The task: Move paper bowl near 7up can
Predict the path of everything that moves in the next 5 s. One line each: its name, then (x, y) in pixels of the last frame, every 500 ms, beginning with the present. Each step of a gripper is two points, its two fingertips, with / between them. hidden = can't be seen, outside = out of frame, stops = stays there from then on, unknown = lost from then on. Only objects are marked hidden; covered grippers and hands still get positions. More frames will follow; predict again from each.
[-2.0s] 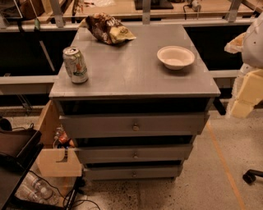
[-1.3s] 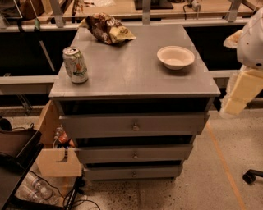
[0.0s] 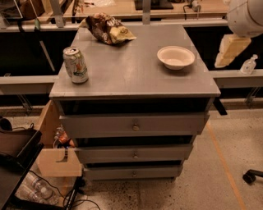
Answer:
white paper bowl: (176, 58) (176, 58) (176, 58) (176, 58) (176, 58) (176, 58) (176, 58) (176, 58) (175, 57) (171, 54) (168, 51)
robot gripper with yellow fingers: (222, 0)/(217, 66) (218, 0)/(215, 67) (212, 0)/(211, 64) (206, 0)/(207, 63) (205, 9)/(207, 67) (196, 20)/(198, 75) (189, 21)/(191, 75) (185, 21)/(187, 71) (179, 28)/(183, 70) (178, 36)/(180, 65) (176, 44)/(178, 60)

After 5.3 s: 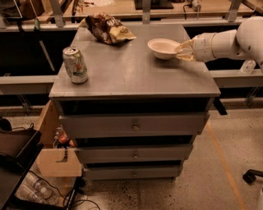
white paper bowl: (165, 49) (157, 44) (149, 40) (138, 37) (126, 39) (121, 44) (117, 55) (113, 62) (111, 66) (110, 71) (110, 75)
robot gripper with yellow fingers: (175, 50)/(176, 56) (168, 44)/(168, 51) (160, 38)/(161, 45) (151, 34)/(152, 41) (140, 37)/(141, 43) (136, 42)/(137, 49) (131, 51)/(133, 59) (128, 59)/(130, 67) (125, 63)/(127, 70) (122, 61)/(128, 75) (118, 58)/(129, 80)

